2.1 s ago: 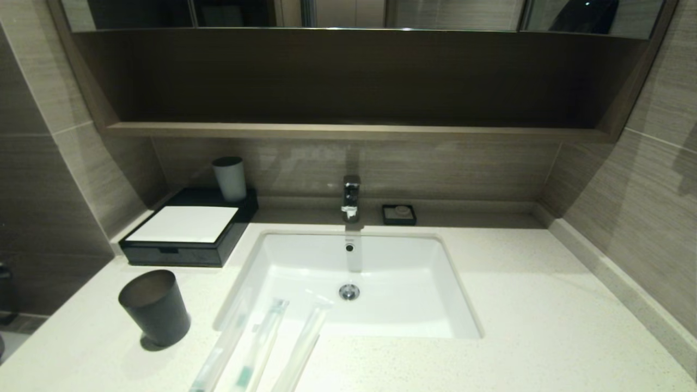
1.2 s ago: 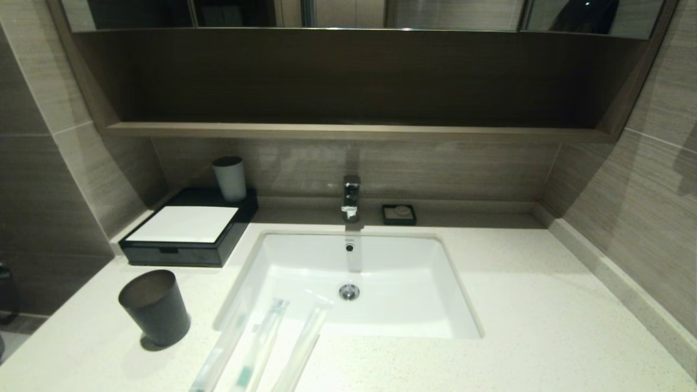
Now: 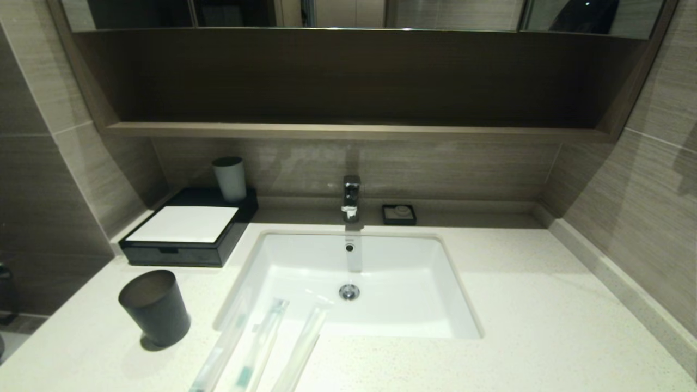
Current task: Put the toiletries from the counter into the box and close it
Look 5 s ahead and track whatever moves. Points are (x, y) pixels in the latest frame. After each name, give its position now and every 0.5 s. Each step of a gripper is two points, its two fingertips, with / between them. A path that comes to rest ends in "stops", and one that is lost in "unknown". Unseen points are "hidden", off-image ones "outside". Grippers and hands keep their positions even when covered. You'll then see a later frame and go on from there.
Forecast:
robot's left gripper: outside outside outside outside outside outside outside outside (5, 293)/(8, 293) (29, 305)/(32, 305) (45, 323)/(48, 322)

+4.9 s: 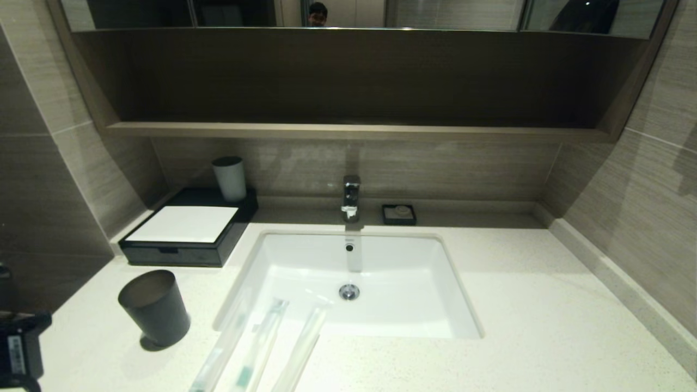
robot's left gripper: (44, 318)/(47, 318) (49, 338)/(52, 338) (54, 353)/(56, 353) (53, 362)/(61, 362) (16, 367)/(78, 365) (49, 346)/(122, 340) (75, 339)/(147, 333) (96, 334)/(165, 328) (116, 328)/(180, 322) (129, 318)/(189, 314) (138, 310)/(196, 306)

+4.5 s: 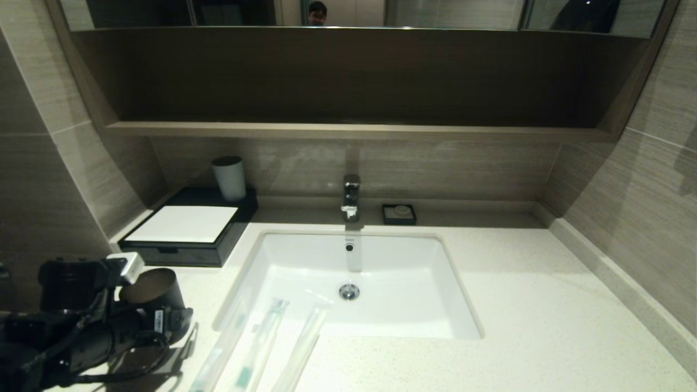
black cup: (156, 307) (159, 302) (161, 298) (159, 297) (152, 287) (133, 254) (120, 214) (116, 182) (122, 184) (130, 190) (138, 192)
robot's left gripper: (129, 317)/(190, 313) (138, 309)/(196, 305) (141, 307)/(198, 302) (152, 306)/(187, 303) (150, 302)/(184, 299) (124, 271)/(161, 266) (119, 217)/(156, 212) (113, 190)/(148, 187) (118, 190)/(151, 188) (123, 196)/(155, 194) (131, 197)/(161, 195)

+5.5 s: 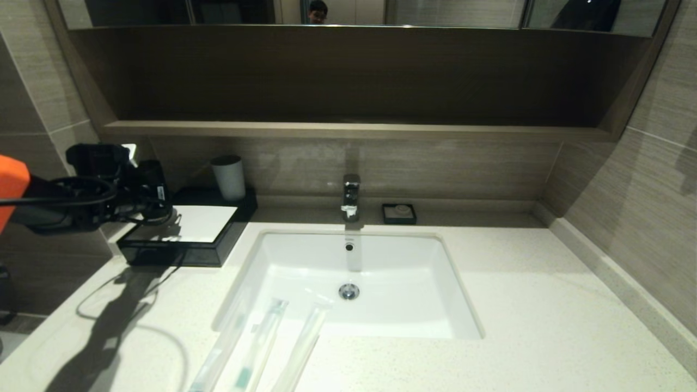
black cup: (147, 192) (152, 192) (156, 192) (158, 191) (160, 190) (162, 190) stops
robot's left gripper: (141, 196)/(169, 194) (146, 197)/(174, 195) (150, 195)/(177, 193) (153, 194)/(179, 193) (156, 195)/(182, 193) (158, 194)/(184, 192) (160, 194)/(185, 192) (162, 195)/(187, 194) (157, 195)/(192, 193) (150, 194)/(192, 192) (138, 203)/(183, 200)

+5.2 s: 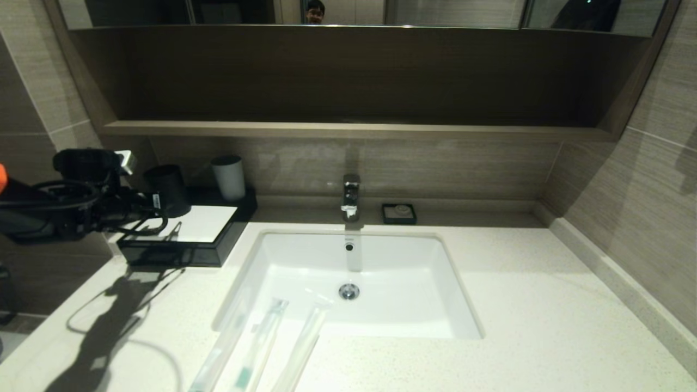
black cup: (168, 191) (168, 191) (168, 191) (170, 190) (175, 187) (180, 184) (183, 183) (185, 182) stops
robot's left gripper: (139, 205)/(171, 202) (152, 210)/(153, 210) (155, 210)/(156, 209) (160, 205)/(161, 205) (163, 201)/(164, 201) (167, 197)/(168, 197) stops

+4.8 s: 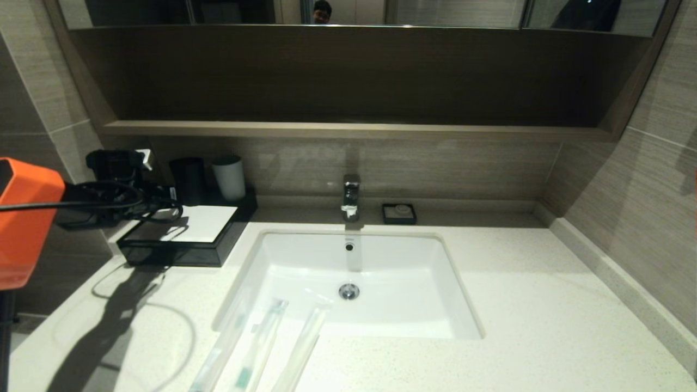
robot's left gripper: (171, 195)/(172, 195) (178, 199)/(179, 199) (185, 199)/(186, 199) (186, 198)/(187, 198) (185, 198)/(186, 198) (175, 203)/(176, 203) (146, 201)/(147, 201) (128, 200)/(130, 200) (148, 220)/(149, 220) (159, 268)/(160, 268) (150, 345)/(151, 346)

